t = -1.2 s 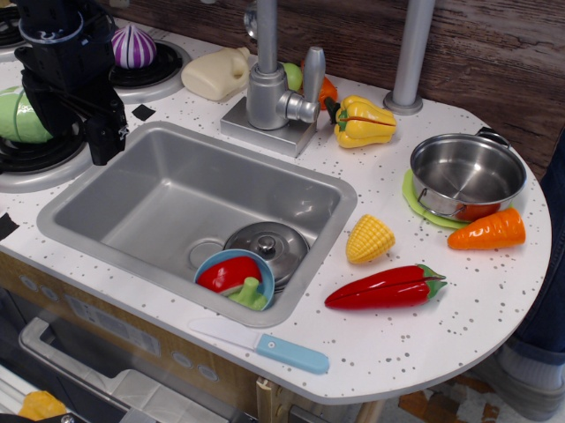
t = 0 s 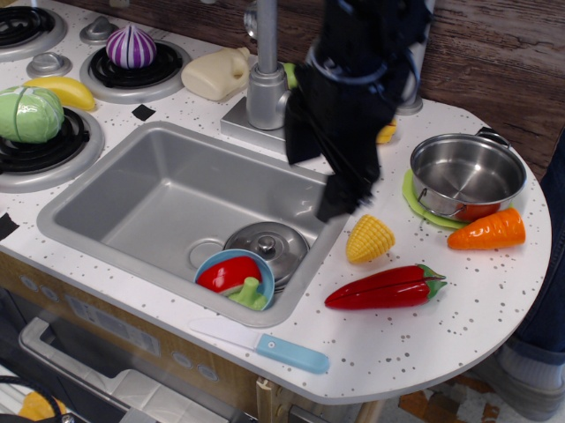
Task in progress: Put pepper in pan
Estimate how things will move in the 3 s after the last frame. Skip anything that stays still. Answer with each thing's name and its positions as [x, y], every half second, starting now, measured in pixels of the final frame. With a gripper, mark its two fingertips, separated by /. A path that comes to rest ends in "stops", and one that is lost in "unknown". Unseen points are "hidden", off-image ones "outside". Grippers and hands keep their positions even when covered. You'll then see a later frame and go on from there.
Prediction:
red chili pepper: [388, 288] [388, 288] [388, 288] [387, 292] [425, 196] [443, 156] [444, 167]
black robot gripper: [298, 161]/[328, 218] [352, 222]/[386, 279] [374, 268]/[408, 323] [369, 281]/[397, 321] [408, 192]/[437, 220] [420, 138]/[456, 163] [411, 131]/[455, 156]

